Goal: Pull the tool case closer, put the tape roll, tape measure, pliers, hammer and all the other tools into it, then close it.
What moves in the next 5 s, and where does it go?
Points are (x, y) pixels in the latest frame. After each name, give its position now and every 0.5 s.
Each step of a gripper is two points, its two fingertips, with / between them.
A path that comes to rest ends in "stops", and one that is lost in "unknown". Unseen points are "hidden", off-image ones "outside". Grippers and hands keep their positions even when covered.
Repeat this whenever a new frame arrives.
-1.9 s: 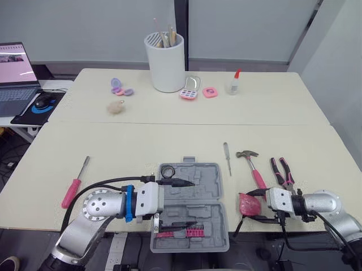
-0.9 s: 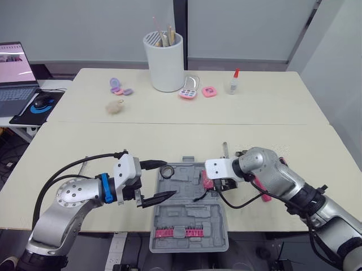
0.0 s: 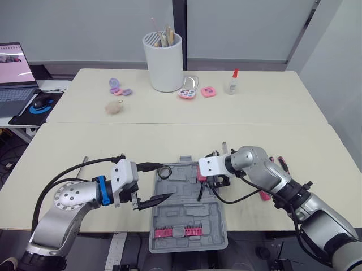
left gripper: (164, 165)/(173, 194) (166, 162)/(174, 190) (169, 161)/(177, 189) (169, 159)/(177, 187) (170, 159)/(177, 187) (159, 158)/(167, 185) (110, 155)/(123, 176) (28, 154)/(49, 166) (11, 159)/(33, 169) (13, 158)/(35, 167) (52, 147)/(71, 163)
right gripper: (204, 167)/(204, 181) (206, 161)/(206, 181) (203, 163)/(202, 179) (200, 165)/(199, 172) (202, 166)/(202, 170) (208, 162)/(206, 168) (242, 149)/(236, 161) (310, 134)/(299, 154) (324, 135)/(311, 153) (324, 137)/(310, 155) (325, 144)/(310, 162)

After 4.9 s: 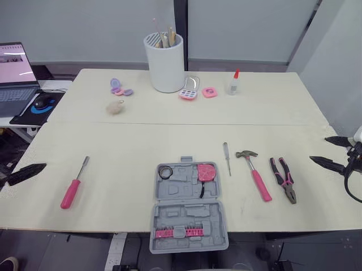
pink and black pliers: (283, 179) (283, 179) (283, 179) (283, 179) (282, 178) (280, 177) (280, 162) (218, 163) (191, 188) (183, 187) (180, 189)
left gripper: (25, 151)/(47, 164) (158, 131)/(167, 159) (208, 154)/(210, 191) (209, 152)/(213, 187) (209, 151)/(214, 186) (210, 151)/(215, 186) (183, 147)/(189, 179) (151, 153)/(156, 185) (137, 173)/(137, 207) (135, 171)/(134, 205) (134, 172)/(134, 207)
right gripper: (324, 138)/(309, 157) (329, 165)/(313, 183) (320, 180)/(303, 195) (297, 185)/(280, 193) (291, 184)/(280, 190) (287, 183)/(280, 186) (291, 167)/(284, 172) (231, 161)/(229, 167) (203, 185)/(202, 191) (194, 185)/(193, 190) (191, 186)/(191, 191)

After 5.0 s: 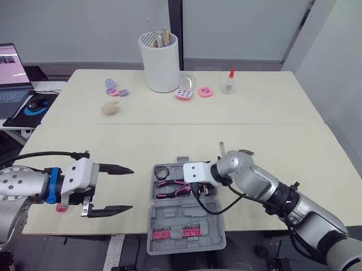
left gripper: (134, 172)/(134, 207) (134, 171)/(134, 205) (135, 170)/(135, 204) (137, 170)/(136, 203) (119, 170)/(121, 200) (73, 169)/(82, 193) (27, 169)/(43, 185) (2, 167)/(22, 180) (47, 175)/(60, 187) (124, 197)/(126, 203) (147, 203)/(148, 204)
right gripper: (191, 186)/(191, 191) (190, 186)/(190, 193) (184, 183)/(185, 188) (180, 182)/(182, 185) (197, 178)/(198, 183) (239, 165)/(237, 176) (281, 153)/(276, 169) (307, 145)/(299, 164) (284, 155)/(279, 172) (239, 182)/(239, 190) (221, 195)/(221, 197)

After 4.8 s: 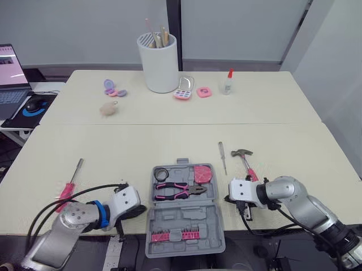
pink tape measure: (202, 174) (201, 169) (200, 163) (200, 158) (200, 154) (199, 151) stops
pink and black pliers: (179, 191) (178, 183) (177, 175) (179, 170) (179, 166) stops
grey tool case: (184, 211) (182, 201) (179, 191) (181, 186) (182, 181) stops
black tape roll: (161, 174) (161, 167) (162, 159) (163, 155) (163, 152) stops
left gripper: (146, 208)/(147, 209) (149, 196)/(150, 197) (153, 183)/(153, 185) (155, 179)/(155, 180) (156, 175)/(156, 176) (156, 172)/(156, 173) (156, 172)/(156, 173) (156, 173)/(156, 174) (151, 170)/(152, 171) (125, 159)/(130, 164) (56, 153)/(71, 163)
right gripper: (225, 198)/(225, 199) (215, 192)/(215, 193) (206, 186)/(206, 187) (207, 180)/(207, 181) (206, 175)/(207, 176) (206, 172)/(206, 173) (206, 172)/(206, 173) (206, 173)/(206, 174) (214, 169)/(214, 171) (236, 156)/(235, 162) (280, 142)/(273, 155)

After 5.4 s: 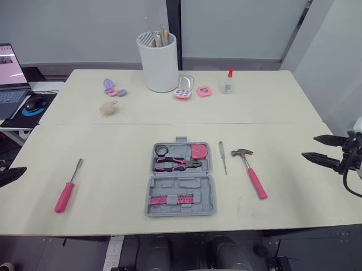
clear tester screwdriver: (223, 156) (223, 156) (223, 156) (223, 156) (223, 156) (224, 156) (225, 156) (225, 156) (225, 156) (224, 156) (211, 155)
left gripper: (6, 161)/(27, 168) (8, 164)/(30, 171) (11, 160)/(32, 168) (110, 147)/(120, 168) (170, 139)/(173, 169) (173, 139)/(176, 168) (175, 138)/(179, 168) (176, 138)/(179, 168) (176, 139)/(180, 168) (177, 139)/(180, 168) (161, 148)/(164, 177)
right gripper: (313, 138)/(301, 154) (313, 142)/(301, 158) (316, 142)/(303, 158) (268, 145)/(256, 155) (238, 148)/(227, 154) (233, 150)/(222, 154) (228, 152)/(218, 155) (226, 153)/(218, 155) (227, 154)/(221, 156) (226, 155)/(222, 157) (214, 155)/(211, 157)

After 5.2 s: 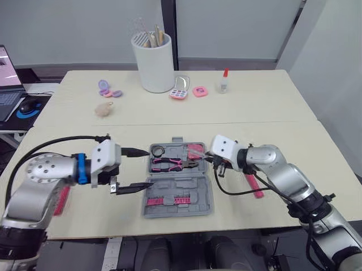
clear tester screwdriver: (203, 155) (173, 180) stops
left gripper: (150, 154)/(154, 183) (128, 174)/(130, 206) (124, 170)/(127, 200) (127, 172)/(130, 203) (129, 172)/(132, 203) (131, 171)/(134, 202) (131, 171)/(134, 201) (126, 164)/(132, 192) (58, 155)/(73, 171) (16, 158)/(37, 169) (18, 155)/(39, 167)
right gripper: (206, 155)/(204, 158) (176, 179)/(176, 181) (174, 180)/(173, 182) (172, 181)/(171, 183) (172, 180)/(172, 183) (172, 179)/(172, 183) (172, 179)/(172, 183) (180, 162)/(180, 166) (260, 139)/(254, 156) (294, 138)/(283, 156) (295, 139)/(284, 157)

